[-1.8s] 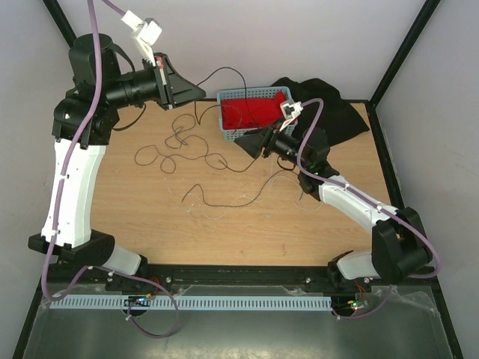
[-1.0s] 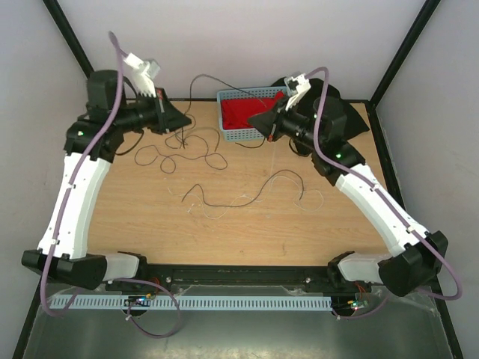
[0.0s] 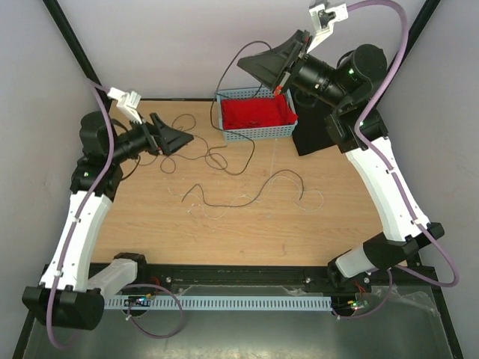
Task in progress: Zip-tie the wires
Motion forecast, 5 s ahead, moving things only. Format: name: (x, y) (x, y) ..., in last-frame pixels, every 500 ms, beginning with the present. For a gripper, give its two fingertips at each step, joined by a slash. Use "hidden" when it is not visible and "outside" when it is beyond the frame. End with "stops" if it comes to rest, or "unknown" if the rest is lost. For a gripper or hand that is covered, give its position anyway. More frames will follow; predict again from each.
black wire: (234, 114) (229, 114) (234, 104) (232, 118) (232, 113) (230, 130) (230, 130) (232, 131) (230, 139) (231, 167) (245, 182)
robot's left gripper: (179, 134)/(192, 136) (181, 156)/(194, 160) (181, 159)/(194, 163) (182, 160)/(195, 164) (192, 152)/(200, 148) (216, 161)/(223, 156) (220, 165)/(226, 161) (225, 163)/(226, 162) (208, 166)/(208, 166) (172, 177)/(172, 176) (173, 187)/(173, 187)
robot's right gripper: (240, 60)/(240, 60) (237, 60)/(237, 60) (237, 64)/(237, 64) (235, 67)/(235, 67) (235, 72)/(235, 72) (237, 75)/(237, 75) (239, 76)/(239, 76) (238, 80)/(238, 80) (246, 85)/(246, 85) (291, 142)/(291, 142) (322, 165)/(322, 165)

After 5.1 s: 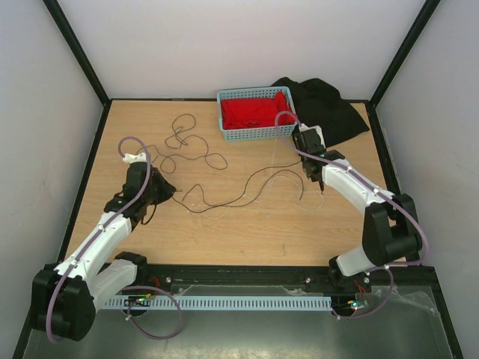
gray wire: (180, 131) (180, 131) (180, 131) (180, 131) (180, 131) (180, 131) (180, 131) (181, 130) (181, 129) (182, 121) (191, 80)
robot's left gripper: (173, 188)/(173, 188) (171, 190)/(171, 190) (171, 193)/(172, 193) (176, 194)/(176, 194) (177, 194)/(177, 194) (169, 191)/(180, 189) (149, 166)/(175, 159) (156, 135)/(175, 129) (180, 139)/(184, 138) (181, 125)/(182, 125) (182, 82)/(182, 82)
robot's right gripper: (322, 172)/(322, 172) (328, 180)/(328, 180) (336, 180)/(336, 180) (322, 183)/(323, 183) (309, 185)/(322, 183) (303, 175)/(324, 172) (304, 162)/(328, 160) (294, 164)/(317, 162) (290, 165)/(313, 163) (287, 164)/(309, 161) (266, 133)/(282, 130)

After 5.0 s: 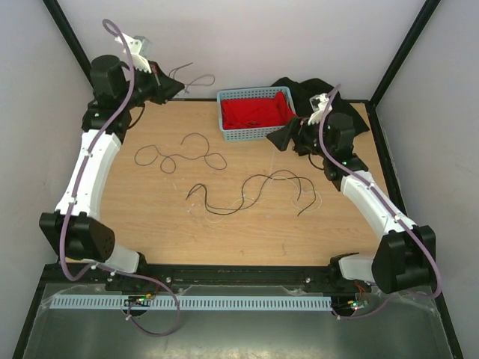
gray wire: (190, 79) (200, 97) (215, 106) (220, 109) (227, 114) (223, 112) (213, 116) (214, 130) (230, 133) (231, 136) (223, 147)
robot's left gripper: (182, 84)/(182, 84) (198, 97)/(198, 97) (205, 106)/(205, 106) (214, 108)/(215, 108) (223, 111)/(223, 112) (221, 112)/(221, 112) (209, 118)/(209, 118) (219, 129)/(219, 129) (233, 131)/(233, 131) (230, 128)/(231, 128) (203, 146)/(203, 146)
robot's right gripper: (268, 135)/(285, 132) (259, 127)/(267, 135) (264, 135)/(274, 137) (245, 140)/(256, 139) (236, 131)/(247, 130) (232, 125)/(232, 125) (242, 131)/(249, 130) (240, 155)/(256, 149) (230, 146)/(245, 143) (236, 138)/(236, 138) (247, 148)/(247, 148)

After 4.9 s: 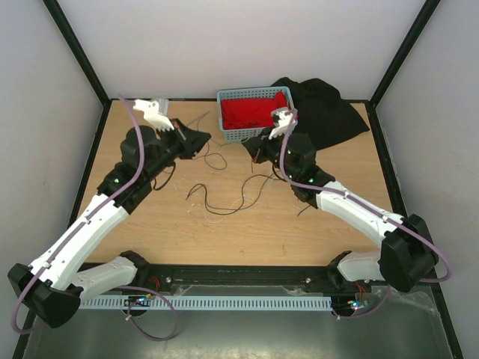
gray wire: (224, 140) (222, 171) (250, 150) (238, 132) (236, 135) (234, 134) (233, 132) (234, 132) (239, 146) (244, 160) (245, 172)
robot's left gripper: (209, 134)/(209, 133) (194, 172)/(195, 172) (188, 165)/(208, 160) (189, 167)/(205, 175) (193, 159)/(207, 169) (203, 148)/(211, 155) (226, 155)/(229, 163) (236, 164)/(237, 167) (210, 159)/(210, 159) (179, 181)/(180, 181) (173, 195)/(174, 195)
robot's right gripper: (243, 140)/(243, 140) (258, 176)/(258, 176) (244, 127)/(244, 127) (239, 90)/(239, 90) (229, 87)/(229, 87) (224, 87)/(224, 87) (222, 90)/(222, 90) (224, 87)/(224, 87) (264, 93)/(264, 93) (320, 146)/(320, 146) (318, 170)/(318, 170)

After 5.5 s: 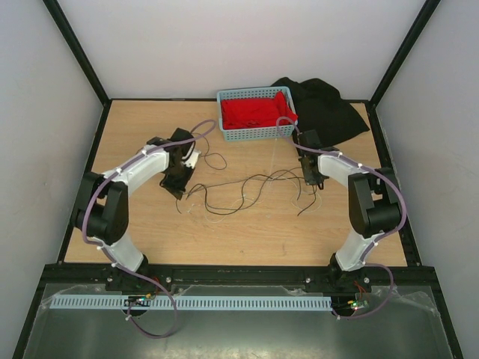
gray wire: (245, 185) (246, 185) (244, 189) (241, 193) stops
robot's left gripper: (179, 197)/(179, 198) (182, 200)/(182, 200) (182, 199)/(182, 199) (180, 198)/(182, 199) (172, 185)/(188, 191) (170, 153)/(189, 156) (169, 141)/(185, 142) (179, 144)/(192, 145) (184, 142)/(190, 143) (189, 143)/(189, 143) (186, 113)/(187, 113)
robot's right gripper: (316, 183)/(316, 183) (313, 182)/(313, 182) (305, 187)/(312, 185) (300, 173)/(314, 169) (298, 169)/(316, 165) (295, 165)/(314, 161) (290, 163)/(309, 160) (290, 161)/(309, 157) (291, 161)/(310, 157) (292, 160)/(311, 156) (255, 153)/(273, 147)

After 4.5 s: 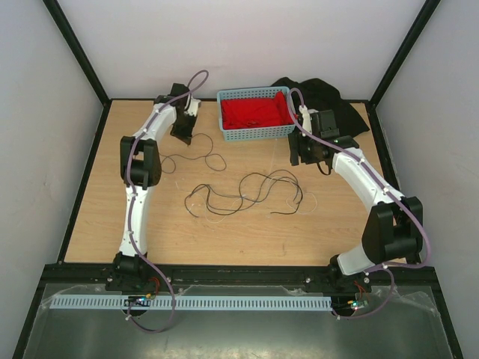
thin dark purple wire: (184, 155) (182, 155) (180, 156) (180, 156) (180, 156) (176, 147) (174, 141) (178, 145) (182, 149) stops
robot's left gripper: (188, 143)/(189, 143) (186, 116)/(186, 116) (192, 133)/(192, 133) (156, 139)/(167, 138) (150, 145)/(162, 142) (150, 149)/(169, 144) (154, 137)/(166, 124) (165, 140)/(169, 122) (174, 140)/(178, 124) (172, 132)/(175, 120) (176, 131)/(179, 120)
robot's right gripper: (292, 160)/(311, 156) (264, 154)/(281, 149) (218, 141)/(234, 133) (198, 151)/(212, 145) (193, 166)/(204, 161) (192, 144)/(192, 144) (192, 115)/(192, 115) (194, 133)/(194, 133) (195, 133)/(195, 133) (196, 143)/(196, 143) (194, 141)/(194, 141)

